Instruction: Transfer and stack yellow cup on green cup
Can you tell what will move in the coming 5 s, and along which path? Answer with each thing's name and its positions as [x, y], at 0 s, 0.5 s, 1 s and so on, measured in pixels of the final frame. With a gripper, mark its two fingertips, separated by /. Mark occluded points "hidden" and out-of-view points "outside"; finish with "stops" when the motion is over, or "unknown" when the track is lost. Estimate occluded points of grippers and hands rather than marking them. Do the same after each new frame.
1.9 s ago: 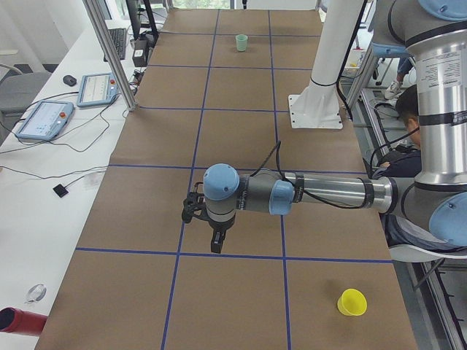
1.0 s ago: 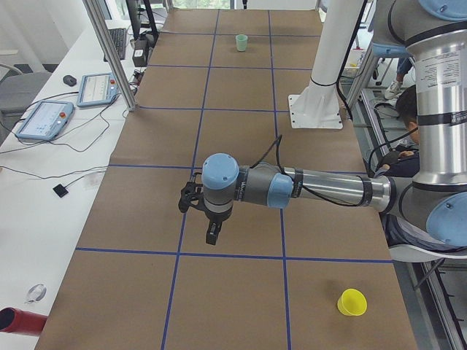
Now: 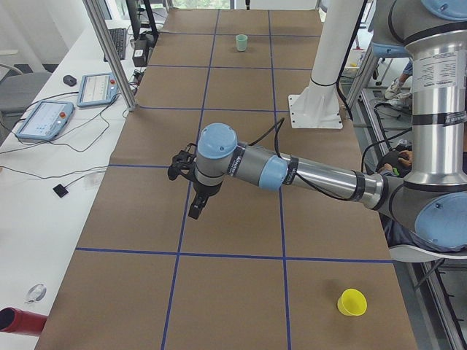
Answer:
robot's left gripper: [196, 217]/[208, 194] [191, 206]/[204, 184] [192, 224]/[195, 200] [206, 252]/[193, 230] [241, 284]/[214, 269] [291, 305]/[255, 304] [338, 300]/[304, 316] [350, 280]/[325, 302] [335, 276]/[316, 298] [337, 283]/[322, 305] [343, 280]/[331, 303]
robot's right gripper: [249, 14]/[250, 8] [248, 14]/[249, 8] [251, 15]/[252, 9] [253, 16]/[254, 10] [255, 16]/[256, 11] [257, 17]/[258, 11] stops

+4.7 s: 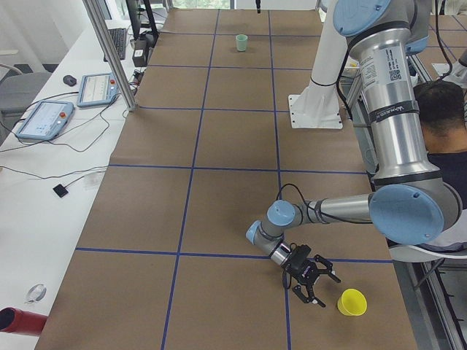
yellow cup: [352, 303] [352, 303] [352, 303] [352, 303] [352, 303] [352, 303] [353, 303] [359, 307] [364, 311] [389, 329] [385, 344]
robot's left gripper: [340, 283]/[327, 306] [344, 277]/[334, 301] [345, 281]/[336, 305] [349, 285]/[341, 311] [352, 287]/[346, 313] [355, 291]/[349, 317] [356, 293]/[351, 319] [358, 298]/[354, 317] [370, 303]/[366, 324] [397, 319]/[391, 342] [405, 349]/outside

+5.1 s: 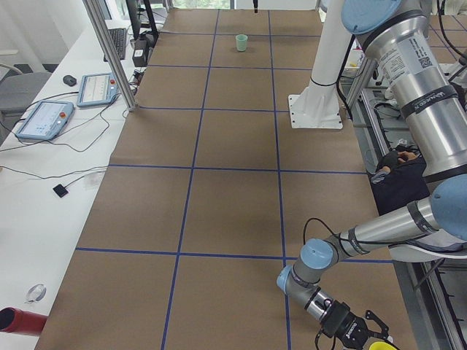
yellow cup: [384, 348] hidden hidden hidden hidden hidden [134, 276] [154, 197] [173, 117] [205, 80] [229, 70]
robot's left gripper: outside outside outside outside outside outside/[145, 332] [114, 266]/[112, 242] [109, 174]/[117, 158] [151, 110]/[163, 101] [201, 87]/[213, 82] [231, 72]/[243, 68]
robot's right gripper: [256, 17]/[256, 12] [255, 17]/[254, 12] [254, 17]/[253, 12] [254, 17]/[252, 12] [253, 17]/[251, 12] [251, 16]/[248, 11] [248, 15]/[245, 10] [244, 13]/[240, 8] [234, 10]/[230, 7] [226, 8]/[222, 6] [213, 14]/[210, 15]

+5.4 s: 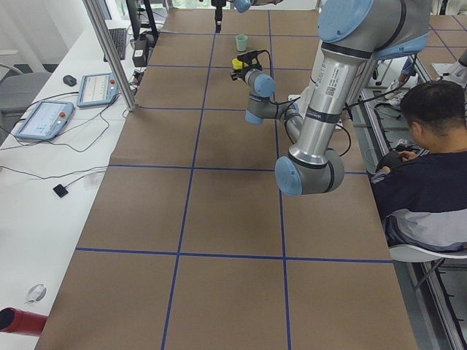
robot's right gripper: [216, 30]/[216, 33] [222, 48]/[223, 49] [230, 58]/[229, 57] [236, 59]/[233, 56] [242, 64]/[238, 60] [244, 68]/[240, 64] [245, 70]/[242, 66] [245, 69]/[242, 66] [244, 68]/[243, 66] [243, 66]/[243, 66] [238, 65]/[238, 64]

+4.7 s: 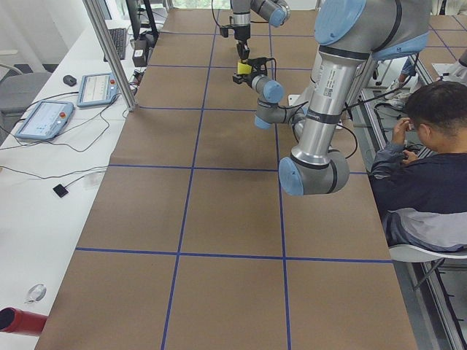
yellow cup: [244, 69] [235, 63] [226, 56] [217, 47] [216, 40] [216, 35] [218, 29] [224, 25] [229, 24] [236, 27] [239, 31]
robot's left gripper: [235, 75]/[252, 72] [235, 76]/[251, 73] [229, 81]/[245, 77] [222, 93]/[236, 89] [210, 112]/[222, 106] [190, 141]/[203, 135] [177, 174]/[191, 163] [179, 211]/[188, 191] [190, 240]/[199, 218] [199, 243]/[207, 220] [200, 242]/[208, 219]
robot's right gripper: [241, 66]/[241, 66] [234, 61]/[233, 61] [221, 50]/[221, 49] [216, 43]/[216, 43] [213, 37]/[213, 37] [214, 32]/[214, 32] [218, 27]/[217, 27] [222, 24]/[222, 23] [227, 21]/[227, 21] [236, 24]/[236, 24] [238, 30]/[238, 30]

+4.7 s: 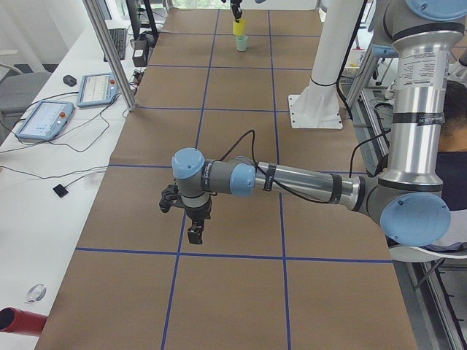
yellow cup: [239, 28] [240, 33] [241, 38] stops
robot's left gripper: [200, 243]/[208, 220] [202, 240]/[210, 218] [204, 239]/[211, 216] [204, 240]/[212, 217] [208, 244]/[215, 220] [210, 244]/[216, 221] [209, 246]/[215, 222] [208, 245]/[214, 220] [207, 245]/[212, 219] stops
robot's right gripper: [237, 27]/[237, 27] [240, 30]/[240, 30] [240, 31]/[240, 30] [239, 29]/[236, 25] [231, 17]/[229, 11] [233, 11]/[233, 5] stops

